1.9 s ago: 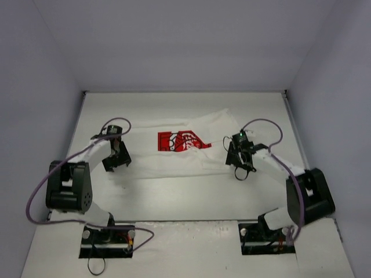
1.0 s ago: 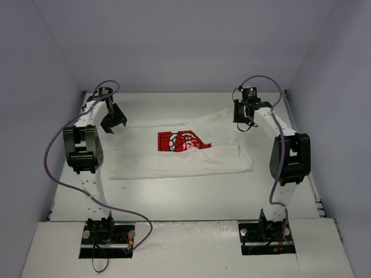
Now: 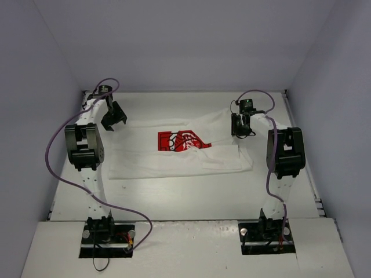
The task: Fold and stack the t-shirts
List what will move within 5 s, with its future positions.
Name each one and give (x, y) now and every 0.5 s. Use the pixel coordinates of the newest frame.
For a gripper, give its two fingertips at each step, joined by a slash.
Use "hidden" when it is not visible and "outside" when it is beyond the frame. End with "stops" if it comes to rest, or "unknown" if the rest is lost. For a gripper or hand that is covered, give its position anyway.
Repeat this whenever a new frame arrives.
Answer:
robot's left gripper: (113, 130)/(123, 124) (112, 127)/(123, 121) (112, 129)/(122, 123) (114, 125)/(118, 122) (110, 127)/(116, 123) (113, 124)/(115, 123) (113, 122)/(114, 121) (113, 116)/(114, 115) (113, 111)/(114, 110) (114, 123)/(115, 122) (110, 126)/(112, 125)
robot's right gripper: (233, 135)/(239, 135) (232, 134)/(239, 134) (233, 134)/(234, 134) (233, 134)/(234, 134) (233, 134)/(234, 134) (233, 134)/(234, 134) (233, 133)/(234, 133) (234, 114)/(236, 114) (240, 109)/(241, 109) (239, 123)/(240, 124) (239, 125)/(241, 126)

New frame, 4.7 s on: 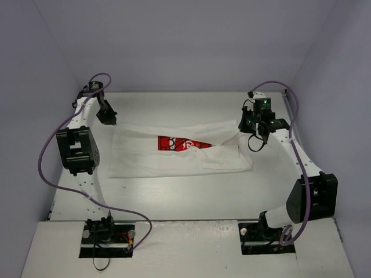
robot's left gripper: (113, 125)/(115, 124) (110, 131)/(111, 130) (110, 138)/(112, 137) (110, 141)/(112, 140) (110, 145)/(112, 144) (110, 149)/(112, 147) (123, 138)/(135, 132) (184, 139)/(195, 139) (210, 150)/(218, 156) (214, 149)/(219, 155) (213, 152)/(219, 158)
robot's right gripper: (239, 126)/(241, 127) (240, 125)/(241, 125) (240, 124)/(242, 124) (242, 123)/(244, 123) (242, 134)/(243, 134) (242, 136)/(244, 136) (241, 142)/(243, 143) (238, 133)/(240, 133) (236, 136)/(237, 137) (236, 137)/(237, 137) (238, 139)/(239, 139)

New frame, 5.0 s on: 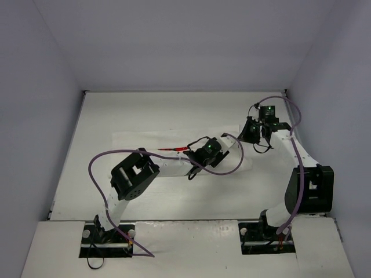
robot's left gripper: (214, 152)/(219, 158) (217, 150)/(222, 156) (219, 149)/(224, 156) (218, 151)/(223, 157) (218, 154)/(220, 156) (215, 149)/(217, 150) (211, 146)/(213, 148) (207, 154)/(209, 155) (207, 158)/(209, 159) (205, 155)/(206, 157) (205, 140)/(206, 141)
robot's right gripper: (238, 138)/(239, 139) (237, 140)/(239, 140) (237, 141)/(238, 141) (240, 141)/(241, 141) (240, 142)/(241, 142) (240, 143)/(241, 144) (243, 149)/(244, 150) (243, 154)/(244, 154) (243, 156)/(244, 156) (243, 156)/(244, 156) (242, 145)/(243, 145)

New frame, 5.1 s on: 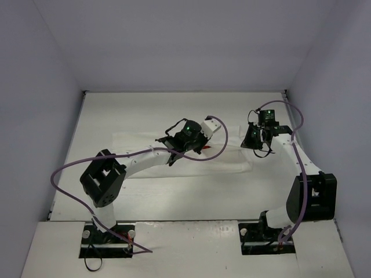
robot's left gripper: (205, 141)/(206, 143) (204, 155)/(206, 157) (203, 155)/(204, 156) (204, 156)/(205, 157) (204, 152)/(206, 154) (201, 137)/(203, 138) (201, 126)/(202, 127) (198, 129)/(200, 131) (203, 153)/(204, 154) (199, 158)/(201, 159) (197, 147)/(199, 148)
robot's right gripper: (242, 145)/(243, 146) (242, 154)/(244, 154) (241, 161)/(242, 161) (242, 162)/(243, 163) (243, 151)/(244, 152) (238, 137)/(240, 137) (236, 134)/(237, 134) (235, 132)/(237, 133) (241, 154)/(242, 155) (239, 164)/(240, 165) (235, 156)/(237, 157)

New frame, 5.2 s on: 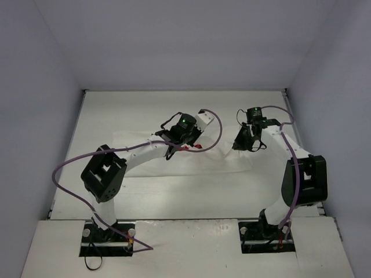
robot's left gripper: (195, 135)/(196, 136) (196, 135)/(197, 136) (197, 138)/(198, 139) (197, 139)/(198, 141) (195, 139)/(197, 140) (195, 141)/(196, 142) (195, 141)/(196, 142) (197, 142)/(198, 143) (199, 152)/(200, 153) (202, 138)/(203, 139) (196, 136)/(198, 137)
robot's right gripper: (233, 148)/(234, 149) (231, 136)/(234, 136) (225, 149)/(234, 147) (209, 154)/(218, 148) (206, 157)/(216, 150) (207, 157)/(215, 151) (212, 153)/(213, 153) (224, 145)/(225, 144) (229, 147)/(231, 147) (238, 139)/(239, 139) (229, 131)/(230, 130)

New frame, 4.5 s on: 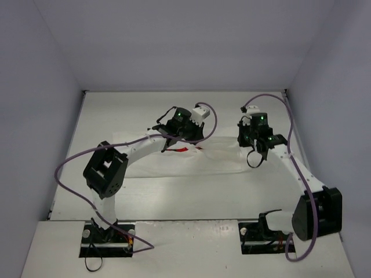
robot's left gripper: (202, 138)/(203, 139) (196, 136)/(198, 136) (195, 137)/(197, 138) (189, 126)/(197, 129) (187, 133)/(196, 136) (190, 140)/(197, 142) (191, 144)/(194, 145) (188, 145)/(195, 147) (186, 128)/(194, 130) (147, 135)/(154, 140) (148, 143)/(155, 146)
robot's right gripper: (238, 139)/(239, 139) (229, 131)/(230, 130) (226, 131)/(228, 130) (226, 126)/(234, 125) (226, 137)/(234, 136) (226, 140)/(233, 139) (235, 141)/(236, 141) (239, 143)/(246, 143) (235, 132)/(245, 134) (213, 141)/(228, 152) (215, 141)/(228, 153)

